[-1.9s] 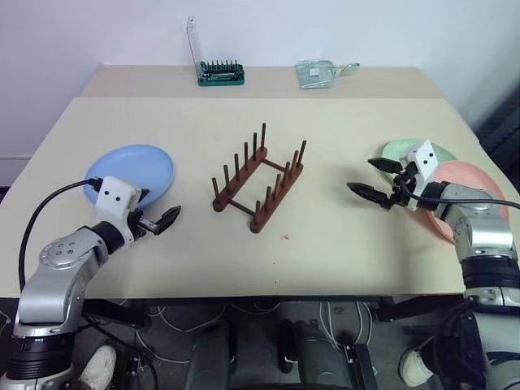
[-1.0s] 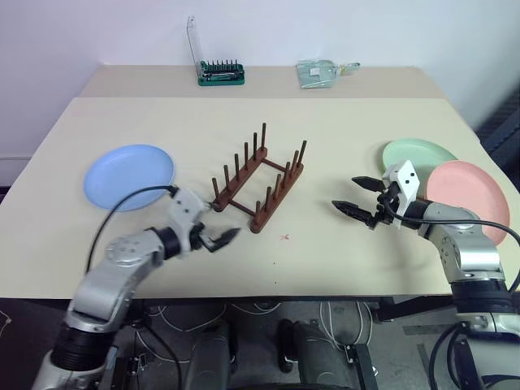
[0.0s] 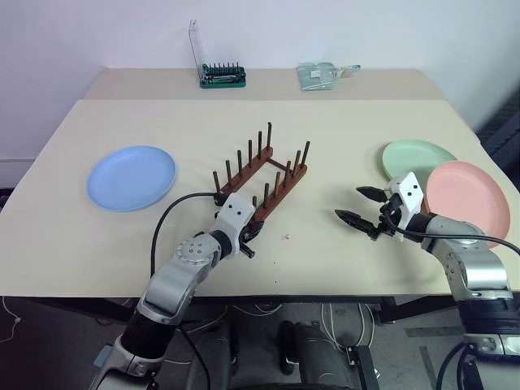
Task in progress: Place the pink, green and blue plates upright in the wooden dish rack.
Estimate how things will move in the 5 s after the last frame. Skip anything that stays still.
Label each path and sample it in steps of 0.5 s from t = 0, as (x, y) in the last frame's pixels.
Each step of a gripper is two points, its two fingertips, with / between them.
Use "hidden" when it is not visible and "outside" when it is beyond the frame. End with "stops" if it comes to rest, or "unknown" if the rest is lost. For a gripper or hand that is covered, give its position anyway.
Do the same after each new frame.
wooden dish rack: (262, 180) (285, 181) (308, 182) (308, 182) (306, 177) (300, 160) (302, 156) (302, 156) (302, 156) (295, 155) (298, 155)
pink plate: (466, 202) (466, 202) (466, 202) (466, 202) (466, 202) (466, 202) (466, 202) (466, 202) (467, 201) (401, 88) (356, 82)
left gripper: (246, 210)/(264, 221) (260, 203)/(271, 220) (273, 196)/(278, 219) (253, 223)/(255, 231) (269, 210)/(271, 213) (262, 182)/(265, 185) (264, 186)/(267, 189) (307, 227)/(308, 230) (318, 235)/(320, 238) (321, 230)/(323, 234) (307, 219)/(309, 223)
right gripper: (356, 188)/(335, 210) (359, 196)/(337, 219) (362, 204)/(340, 227) (353, 214)/(347, 221) (348, 201)/(346, 204) (343, 177)/(341, 181) (357, 188)/(355, 190) (420, 201)/(396, 212) (439, 206)/(428, 213) (390, 106)/(386, 111) (357, 76)/(354, 79)

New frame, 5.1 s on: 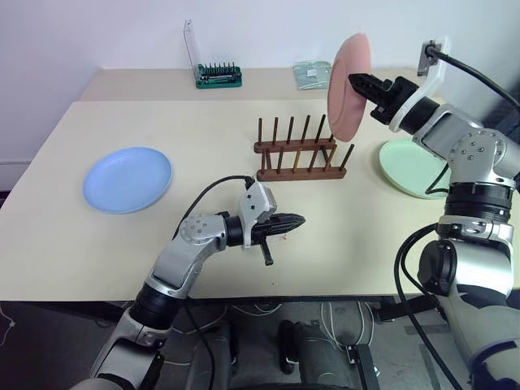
pink plate: (349, 88) (344, 117) (349, 124) (338, 122) (338, 122) (338, 122) (338, 122) (338, 122) (338, 122) (344, 124) (350, 125)
green plate: (423, 168) (423, 168) (423, 168) (414, 165) (429, 134) (404, 76) (314, 86) (307, 84) (302, 110) (309, 123) (318, 127)
left gripper: (304, 217)/(305, 220) (303, 216)/(305, 219) (304, 217)/(305, 220) (307, 219)/(309, 223) (306, 219)/(307, 223) (288, 207)/(290, 211) (261, 188)/(262, 191) (264, 193)/(266, 197) (267, 195)/(269, 198) (240, 171)/(255, 177) (207, 140)/(237, 151)
right gripper: (352, 75)/(349, 77) (349, 85)/(346, 88) (457, 88)/(418, 92) (412, 161)/(388, 184) (415, 143)/(407, 151) (391, 84)/(387, 88) (314, 71)/(310, 74) (307, 64)/(304, 67) (302, 87)/(299, 89) (295, 76)/(283, 90) (287, 56)/(265, 85)

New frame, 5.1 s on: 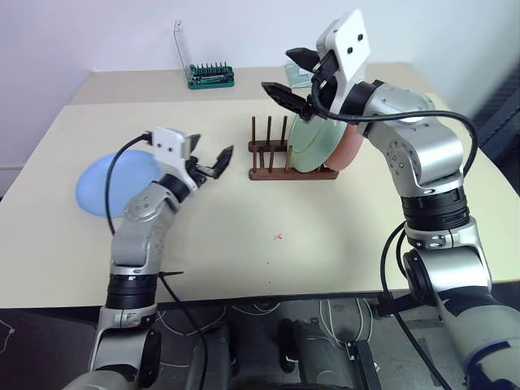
blue plate: (121, 183) (121, 183) (123, 181) (148, 161) (224, 107) (246, 84) (252, 68) (259, 76) (270, 101) (266, 116) (267, 122)
left gripper: (200, 134)/(233, 145) (95, 159)/(131, 152) (86, 206)/(101, 196) (110, 185)/(113, 181) (179, 121)/(178, 116) (128, 80)/(140, 63) (100, 87)/(130, 70) (180, 148)/(210, 157) (215, 166)/(238, 184) (221, 173)/(243, 193) (227, 175)/(249, 195)
right gripper: (285, 52)/(261, 84) (252, 83)/(234, 120) (234, 123)/(221, 158) (239, 126)/(227, 161) (233, 115)/(229, 154) (237, 114)/(238, 120) (242, 85)/(242, 90) (252, 62)/(249, 65) (265, 79)/(262, 83) (263, 76)/(257, 81) (287, 75)/(279, 80)

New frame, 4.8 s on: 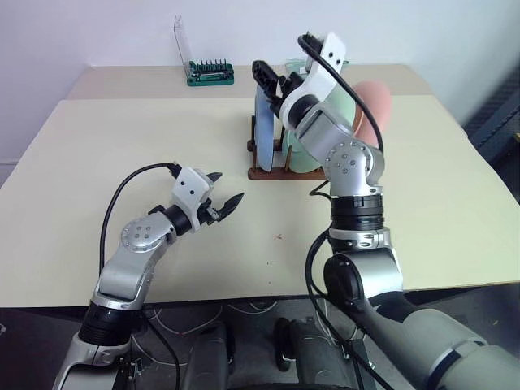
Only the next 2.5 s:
green plate: (321, 131) (325, 130) (325, 130) (315, 125) (309, 123) (308, 123)
left gripper: (223, 173)/(245, 193) (234, 177)/(255, 198) (258, 191)/(275, 216) (266, 195)/(283, 221) (243, 176)/(263, 199) (230, 181)/(248, 204)
right gripper: (262, 62)/(253, 65) (325, 95)/(319, 102) (345, 135)/(342, 139) (332, 142)/(330, 146) (361, 140)/(358, 144) (383, 138)/(380, 142)

